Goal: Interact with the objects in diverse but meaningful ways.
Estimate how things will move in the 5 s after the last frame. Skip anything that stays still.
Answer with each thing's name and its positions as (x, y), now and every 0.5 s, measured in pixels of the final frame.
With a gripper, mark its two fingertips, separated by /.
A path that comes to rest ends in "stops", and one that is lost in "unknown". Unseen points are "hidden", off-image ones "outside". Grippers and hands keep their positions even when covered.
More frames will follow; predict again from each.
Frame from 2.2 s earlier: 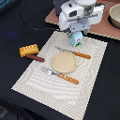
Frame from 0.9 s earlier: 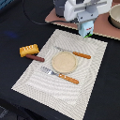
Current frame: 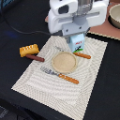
light blue milk carton: (76, 43) (64, 56) (52, 72) (44, 83) (40, 86) stops
gripper: (70, 39)/(82, 36) (57, 53)/(69, 51) (43, 68)/(56, 66) (36, 82)/(47, 74) (33, 89)/(39, 78) (38, 91)/(41, 73) (47, 83)/(45, 64) (49, 69)/(45, 51) (46, 54)/(40, 38) (45, 43)/(36, 30) (42, 41)/(34, 28)

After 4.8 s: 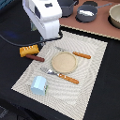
yellow toy bread loaf: (29, 50) (29, 50) (29, 50) (29, 50) (29, 50) (29, 50) (30, 49) (34, 41) (40, 33) (49, 28) (59, 22)
brown toy sausage: (35, 58) (35, 58) (35, 58) (35, 58) (34, 61) (34, 62) stops
gripper: (43, 40)/(35, 28) (41, 42)/(33, 31) (37, 46)/(30, 35) (32, 49)/(26, 39) (31, 52)/(26, 41) (32, 53)/(27, 43) (31, 52)/(28, 45) (33, 49)/(30, 43) (41, 32)/(38, 27) (53, 19)/(48, 15) (62, 20)/(58, 15)

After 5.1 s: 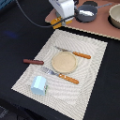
yellow toy bread loaf: (61, 21) (66, 26) (67, 32) (66, 36) (65, 39) stops
gripper: (64, 21)/(60, 16) (68, 27)/(66, 21) (68, 32)/(67, 26) (67, 39)/(65, 33) (71, 37)/(69, 27) (70, 31)/(69, 21) (62, 39)/(62, 29) (50, 50)/(53, 38) (40, 57)/(45, 45) (37, 61)/(42, 48) (34, 64)/(40, 51)

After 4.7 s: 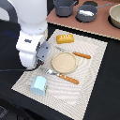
brown toy sausage: (34, 62) (34, 62) (34, 62) (33, 62) (34, 61) (39, 58) (44, 54) (53, 51) (63, 48) (72, 44) (79, 35)
gripper: (36, 62)/(41, 49) (33, 65)/(39, 53) (30, 67)/(36, 56) (33, 63)/(35, 60) (34, 62)/(35, 60) (38, 57)/(39, 54) (43, 53)/(43, 51) (55, 48)/(55, 46) (65, 45)/(65, 43) (75, 44)/(75, 41) (81, 32)/(80, 30)

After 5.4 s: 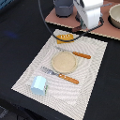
brown toy sausage: (82, 28) (85, 20) (87, 12) (88, 10) (88, 11) (88, 13) (88, 14) (88, 14) (88, 14) hidden hidden
gripper: (85, 24)/(84, 23) (87, 17)/(86, 15) (89, 8)/(88, 7) (91, 1)/outside (93, 2)/outside outside outside (100, 4)/outside (92, 19)/(86, 10) (86, 25)/(81, 15) (78, 28)/(73, 18)

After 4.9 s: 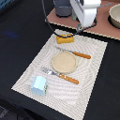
yellow toy bread loaf: (65, 39) (65, 39) (65, 39) (65, 39) (65, 40) (67, 37) (73, 26) (78, 22) (81, 28) (82, 39) (76, 49)
gripper: (80, 27)/(75, 18) (72, 33)/(68, 23) (67, 41)/(66, 31) (66, 44)/(65, 33) (66, 42)/(66, 35) (67, 41)/(67, 35) (74, 26)/(72, 20) (80, 21)/(78, 16) (83, 29)/(81, 23) (83, 41)/(83, 33) (77, 51)/(78, 44)

